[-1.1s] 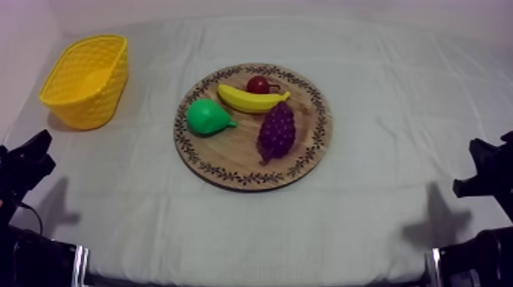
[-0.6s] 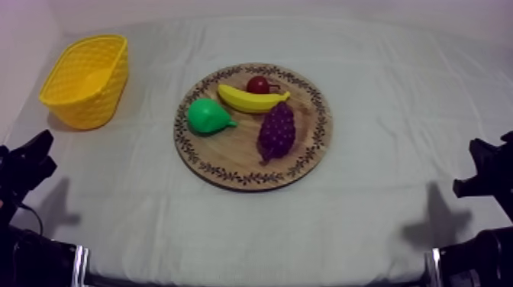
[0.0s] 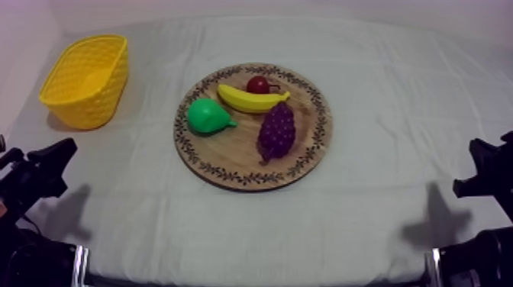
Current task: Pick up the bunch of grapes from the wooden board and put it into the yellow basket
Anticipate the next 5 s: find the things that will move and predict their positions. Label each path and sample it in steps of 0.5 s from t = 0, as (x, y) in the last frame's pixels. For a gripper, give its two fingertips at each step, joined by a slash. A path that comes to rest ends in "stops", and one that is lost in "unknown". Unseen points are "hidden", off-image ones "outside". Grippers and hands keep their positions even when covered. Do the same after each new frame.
robot's left gripper: (75, 150)/(75, 150) (76, 142)/(76, 142) (98, 101)/(98, 101) (163, 81)/(163, 81) (255, 91)/(256, 92) (281, 84)/(283, 85) (270, 78)/(293, 83) (253, 90)/(305, 105) (245, 111)/(297, 128) (248, 121)/(296, 137) (254, 127)/(291, 139)

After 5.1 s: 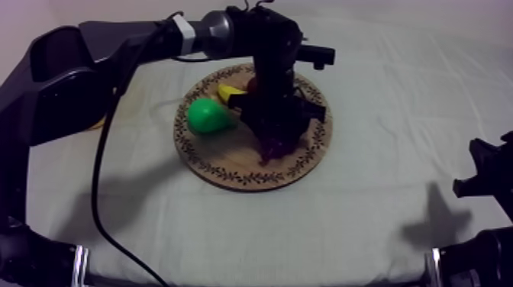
purple bunch of grapes: (279, 133) (292, 104) (269, 68) (188, 30) (102, 22) (73, 32) (79, 51) (90, 78) (93, 87) stops
robot's left gripper: (254, 128)/(290, 140) (263, 100)/(304, 112) (241, 62)/(285, 72) (165, 33)/(204, 34) (85, 30)/(118, 24) (56, 39)/(88, 31) (65, 58)/(95, 51) (71, 73)/(102, 66) (61, 72)/(102, 63) (52, 61)/(84, 54) (40, 74)/(52, 72)

